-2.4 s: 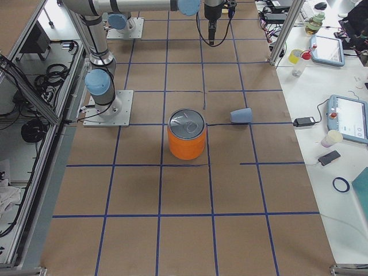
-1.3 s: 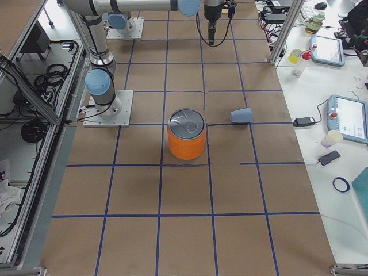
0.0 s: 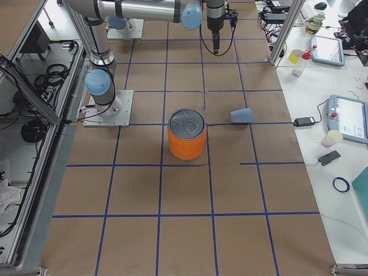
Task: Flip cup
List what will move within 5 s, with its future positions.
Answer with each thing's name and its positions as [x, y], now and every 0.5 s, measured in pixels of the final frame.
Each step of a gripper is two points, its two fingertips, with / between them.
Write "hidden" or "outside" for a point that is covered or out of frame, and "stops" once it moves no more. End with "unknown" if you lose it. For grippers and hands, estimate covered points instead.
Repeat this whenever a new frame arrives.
light blue cup: [241, 116] [241, 116] [242, 116] [242, 116] [242, 116] [245, 114] [247, 95] [241, 78] [231, 62] [222, 48] [219, 50]
robot's right gripper: [215, 43]/[216, 54] [224, 68]/[224, 80] [232, 96]/[233, 108] [237, 110]/[238, 123] [238, 113]/[240, 125] [240, 111]/[242, 121] [241, 90]/[246, 99] [231, 65]/[241, 70] [221, 50]/[232, 50] [213, 53]/[223, 51] [209, 55]/[220, 52]

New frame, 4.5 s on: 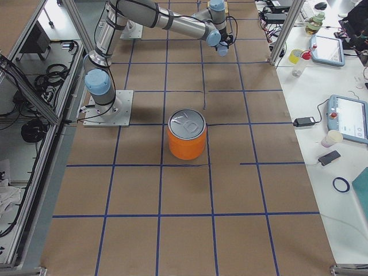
light blue cup: [222, 48] [219, 50] [216, 51] [214, 52] [214, 52] [214, 52] [214, 52] [214, 52] [214, 52] [214, 52] [217, 48]
robot's left gripper: outside outside outside outside [204, 3]/[206, 6] [210, 24]/[214, 26] [213, 37]/[219, 38] [212, 45]/[220, 44] [212, 48]/[219, 48] [214, 50]/[220, 50] [217, 49]/[218, 49]
robot's right gripper: [213, 53]/[224, 50] [209, 55]/[220, 52] [210, 48]/[223, 44] [209, 30]/[224, 27] [208, 26]/[222, 28] [205, 32]/[217, 38] [206, 28]/[210, 39] [203, 27]/[202, 39] [203, 28]/[202, 40] [205, 28]/[204, 40] [206, 29]/[205, 41]

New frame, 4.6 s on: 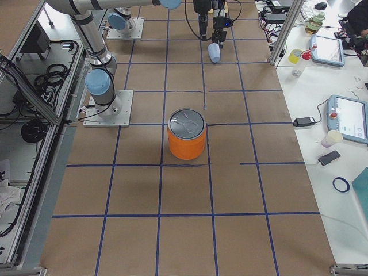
light blue cup: [214, 52] [217, 47] [220, 41] [223, 35] [224, 28] [225, 22] [226, 19] [224, 21] stops
robot's left gripper: [215, 51]/[219, 50] [218, 49]/[219, 49] [225, 39]/[225, 39] [226, 31]/[226, 31] [224, 26]/[224, 27] [224, 22]/[224, 22] [226, 22]/[226, 23] [225, 24]/[225, 25] [226, 20]/[226, 25] [218, 7]/[219, 14] outside

